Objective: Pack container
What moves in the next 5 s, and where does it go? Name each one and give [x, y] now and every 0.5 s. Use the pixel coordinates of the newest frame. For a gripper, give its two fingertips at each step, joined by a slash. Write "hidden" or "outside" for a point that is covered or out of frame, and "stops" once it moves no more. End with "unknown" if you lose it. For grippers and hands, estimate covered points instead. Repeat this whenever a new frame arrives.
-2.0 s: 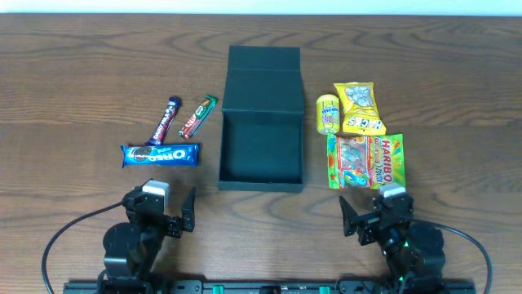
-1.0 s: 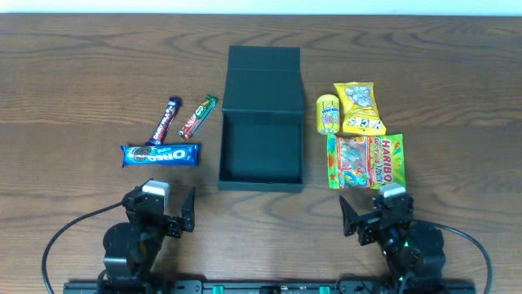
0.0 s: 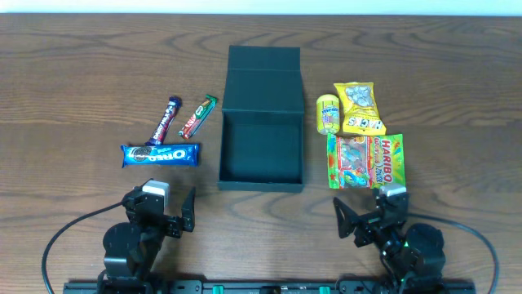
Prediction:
Haribo gummy bag: [365, 162] [365, 162] [366, 163] [366, 166] [367, 169] [339, 168] [291, 165] [263, 163] stops
right gripper: [335, 198]/[376, 189] [340, 181]/[380, 178] [344, 174]/[377, 169] [347, 174]/[370, 162] [351, 175]/[363, 155] [323, 174]/[331, 151] [273, 173]/[281, 151] [247, 174]/[255, 150] [253, 179]/[261, 152] [259, 185]/[266, 156] [280, 194]/[289, 167]

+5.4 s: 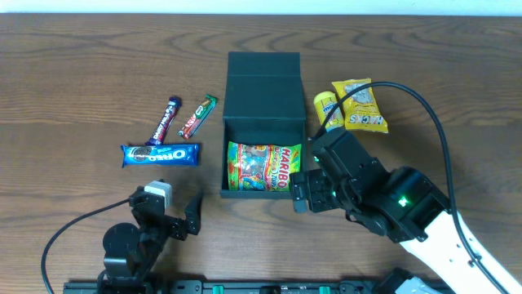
blue Oreo pack: [160, 155] [160, 155] [160, 155] [160, 155] [160, 155] [161, 158] [159, 166] [157, 168] [156, 169] [160, 166] [184, 149]
left gripper: [162, 180]/[202, 191] [159, 160]/[199, 173] [149, 138]/[188, 151] [162, 127]/[192, 145] [163, 132]/[160, 180] [165, 142]/[159, 176] [164, 151]/[156, 178] [165, 155]/[152, 180] [166, 157]/[148, 181] [172, 155]/[152, 178] [194, 138]/[180, 163]
right gripper: [298, 201]/[307, 175] [299, 202]/[308, 176] [299, 203]/[308, 176] [299, 203]/[308, 176] [300, 205]/[309, 179] [300, 205]/[309, 179] [300, 205]/[309, 179] [305, 202]/[313, 176] [311, 198]/[317, 172] [319, 193]/[323, 167] [334, 184]/[341, 158]

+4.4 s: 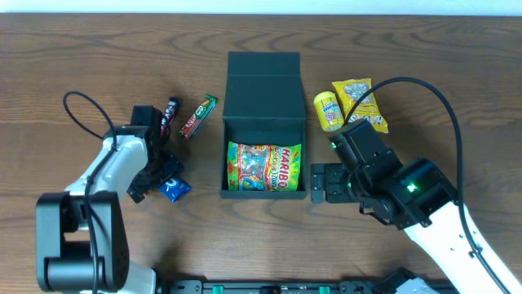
blue Oreo pack: [156, 170] [179, 153] [203, 136] [242, 138] [267, 141] stops
yellow Hacks candy bag: [360, 106] [360, 106] [360, 106] [360, 106] [360, 106] [360, 106] [360, 106] [361, 106] [368, 107] [340, 118] [289, 150]
left gripper: [167, 158]/[147, 181] [189, 141]/[175, 166] [212, 124]/[202, 150] [251, 127]/[244, 153] [271, 127]/[265, 152] [230, 117]/[240, 139] [177, 115]/[212, 136] [170, 116]/[211, 144] [170, 116]/[212, 145] [171, 115]/[213, 145] [147, 135]/[195, 152]
right gripper: [316, 195]/[320, 169] [331, 186]/[337, 160] [347, 176]/[355, 151] [359, 174]/[368, 149] [365, 176]/[375, 150] [360, 161]/[369, 136] [351, 124]/[359, 100] [349, 108]/[358, 87] [361, 112]/[367, 93] [343, 127]/[348, 109] [295, 155]/[299, 139]

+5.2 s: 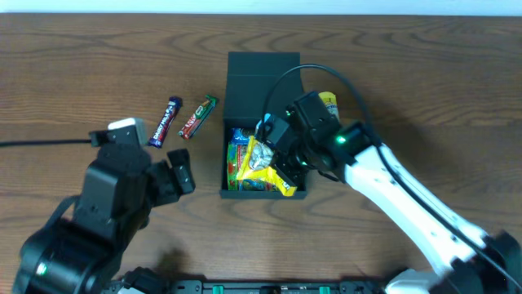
yellow Mentos bottle: [327, 112] [327, 112] [327, 112] [327, 112] [327, 112] [327, 112] [322, 93] [302, 95] [248, 153] [239, 168] [237, 171]
left gripper: [130, 149]/[183, 157] [127, 158]/[179, 167] [127, 159]/[179, 167] [127, 163]/[178, 171] [127, 163]/[178, 171] [127, 163]/[178, 171] [127, 163]/[177, 171] [127, 164]/[177, 172] stops
right gripper: [275, 167]/[278, 153] [268, 177]/[271, 159] [281, 171]/[277, 150] [277, 174]/[275, 154] [309, 140]/[308, 117] [319, 121]/[319, 97] [315, 105]/[315, 81] [295, 108]/[296, 85] [240, 162]/[245, 141] [230, 175]/[239, 155] [228, 177]/[237, 158]

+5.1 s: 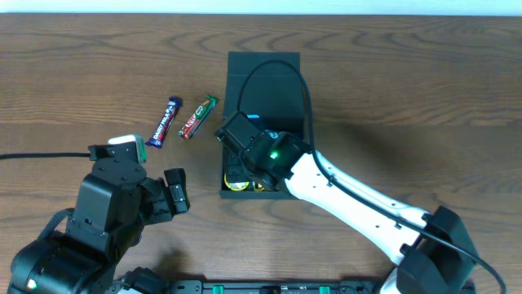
left gripper: [129, 167]/[179, 176] [129, 168]/[178, 177] [129, 168]/[178, 177] [129, 169]/[178, 178] [129, 169]/[178, 178] [129, 169]/[178, 178] [129, 169]/[178, 178] [129, 169]/[178, 178] [129, 169]/[178, 178] [133, 168]/[180, 177] [162, 166]/[202, 179]
right gripper: [228, 177]/[237, 158] [230, 187]/[237, 163] [219, 186]/[221, 160] [224, 180]/[226, 155] [229, 181]/[232, 156] [228, 182]/[231, 158] [222, 185]/[227, 162] [217, 185]/[223, 166] [213, 187]/[218, 167] [261, 175]/[264, 154] [293, 168]/[298, 148]

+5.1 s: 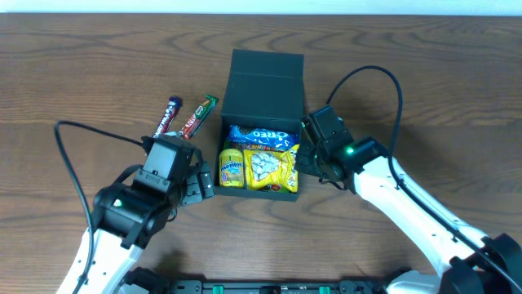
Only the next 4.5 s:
red and green KitKat bar: [198, 117] [198, 117] [198, 117] [198, 117] [198, 117] [198, 117] [198, 117] [207, 118] [224, 119] [240, 120]
left gripper: [170, 165]/[207, 180] [173, 164]/[210, 178] [174, 144]/[209, 154] [176, 122]/[207, 129] [182, 116]/[212, 121] [186, 119]/[217, 127] [187, 122]/[211, 131] [196, 120]/[214, 132] [211, 115]/[227, 129] [226, 110]/[240, 127]
right gripper: [298, 167]/[303, 148] [290, 174]/[295, 155] [299, 172]/[302, 151] [309, 171]/[309, 146] [313, 170]/[312, 145] [313, 170]/[312, 145] [313, 170]/[312, 145] [321, 172]/[320, 146] [333, 176]/[332, 149] [346, 179]/[344, 152]

